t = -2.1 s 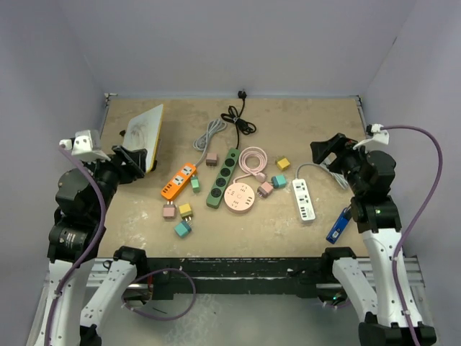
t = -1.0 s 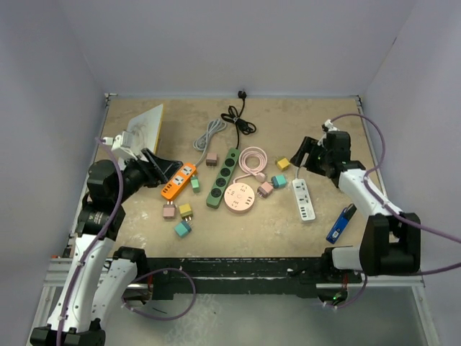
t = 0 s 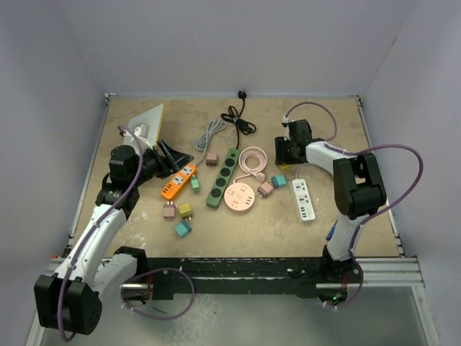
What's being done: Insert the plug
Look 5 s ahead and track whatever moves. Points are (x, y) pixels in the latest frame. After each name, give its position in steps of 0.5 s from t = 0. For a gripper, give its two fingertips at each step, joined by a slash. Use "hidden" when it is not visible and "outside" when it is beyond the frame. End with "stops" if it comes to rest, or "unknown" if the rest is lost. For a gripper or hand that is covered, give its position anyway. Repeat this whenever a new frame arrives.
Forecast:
yellow plug adapter: (283, 164) (276, 161) (259, 155) (254, 149) (249, 142) (249, 141) (246, 139) (244, 143) (252, 155) stops
robot's left gripper: (182, 161)/(192, 157) (193, 166)/(204, 162) (210, 166)/(221, 166) (230, 160)/(243, 165) (239, 146)/(254, 153) (243, 142)/(255, 146) (248, 139)/(253, 141) (242, 147)/(245, 150) (249, 160)/(251, 162) (248, 156)/(250, 158) (247, 148)/(250, 149)
robot's right gripper: (276, 162)/(289, 161) (279, 157)/(289, 157) (258, 150)/(263, 155) (254, 141)/(255, 149) (249, 133)/(249, 143) (250, 134)/(250, 144) (250, 133)/(254, 151) (255, 157)/(261, 151) (257, 154)/(257, 148) (255, 150)/(254, 147) (253, 150)/(252, 148)

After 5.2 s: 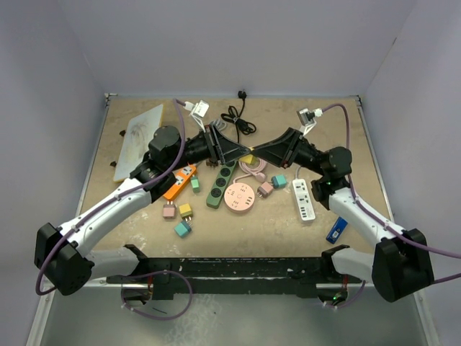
yellow plug adapter: (248, 156) (246, 155) (245, 151) (236, 152) (228, 155) hidden hidden hidden hidden hidden hidden
robot's left gripper: (247, 149)/(249, 149) (246, 149)/(249, 150) (243, 149)/(247, 151) (245, 152)/(247, 153) (224, 154)/(229, 155) (221, 163)/(226, 164) (226, 157)/(231, 158) (226, 157)/(231, 158) (225, 158)/(230, 159) (224, 160)/(229, 161) (223, 163)/(228, 164)
robot's right gripper: (253, 150)/(252, 149) (249, 154)/(248, 153) (250, 149)/(250, 148) (251, 150)/(249, 148) (257, 150)/(265, 155) (265, 160)/(275, 167) (264, 163)/(275, 170) (264, 163)/(275, 170) (264, 164)/(275, 171) (266, 162)/(277, 170) (267, 160)/(278, 167)

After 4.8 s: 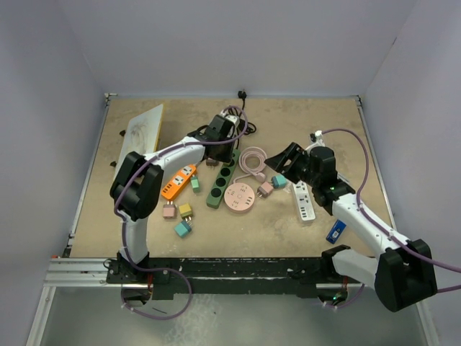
robot's left gripper: (223, 162)/(228, 163) (224, 163)/(229, 165) (225, 164)/(230, 165) (221, 161)/(234, 164) (224, 155)/(232, 157) (224, 160)/(229, 161) (223, 163)/(228, 164) (223, 163)/(229, 165) (221, 154)/(232, 158) (208, 143)/(222, 146) (192, 150)/(206, 152)
robot's right gripper: (266, 160)/(277, 168) (267, 160)/(279, 168) (268, 161)/(279, 168) (269, 160)/(280, 167) (271, 158)/(282, 166) (271, 158)/(282, 166) (271, 158)/(282, 165) (271, 159)/(282, 167) (271, 161)/(282, 169) (275, 163)/(289, 170) (276, 174)/(291, 179)

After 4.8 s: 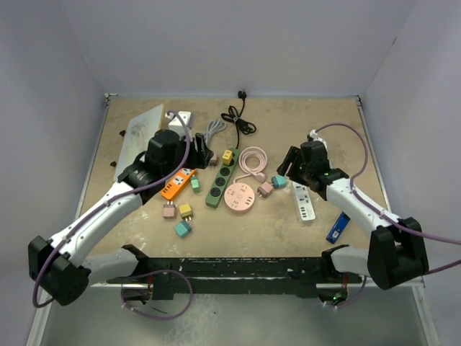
teal plug adapter: (279, 182) (279, 182) (279, 183) (273, 177) (259, 170) (249, 166) (247, 163) (246, 164) (251, 170) (250, 172) (247, 168)
robot's left gripper: (197, 150)/(211, 152) (193, 151)/(206, 154) (195, 151)/(208, 153) (198, 153)/(212, 154) (225, 166)/(236, 168) (238, 167)/(249, 169) (246, 164)/(254, 165) (245, 167)/(250, 169) (248, 172)/(252, 176) (250, 171)/(254, 176) (246, 165)/(256, 174)
robot's right gripper: (278, 169)/(293, 175) (272, 175)/(289, 179) (274, 178)/(286, 181) (272, 175)/(283, 178) (256, 163)/(262, 170) (249, 160)/(250, 169) (249, 157)/(250, 167) (249, 159)/(256, 172) (251, 163)/(264, 163) (250, 167)/(258, 168) (249, 169)/(252, 171)

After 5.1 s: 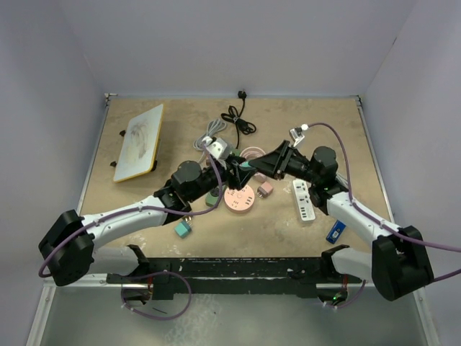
teal plug adapter: (246, 167) (251, 153) (254, 153) (244, 154) hidden hidden (224, 168) stops
robot's left gripper: (246, 158)/(256, 168) (254, 146)/(262, 154) (259, 149)/(264, 156) (248, 155)/(253, 159) (219, 161)/(226, 162) (221, 170)/(227, 172) stops
robot's right gripper: (250, 162)/(251, 166) (256, 147)/(253, 152) (260, 147)/(253, 157) (257, 155)/(253, 167) (265, 163)/(269, 174) (290, 162)/(298, 173) (291, 164)/(299, 176) stops

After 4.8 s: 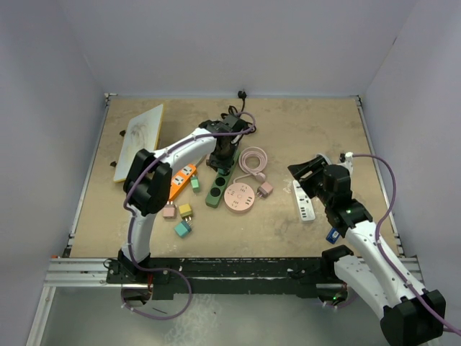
robot's left gripper: (219, 171)/(225, 173) (219, 172)/(224, 174) (219, 172)/(225, 173) (218, 171)/(226, 172) (216, 154)/(227, 157) (218, 166)/(224, 168) (220, 168)/(226, 170) (220, 170)/(225, 172) (220, 171)/(225, 173) (217, 168)/(227, 170) (207, 147)/(222, 151)

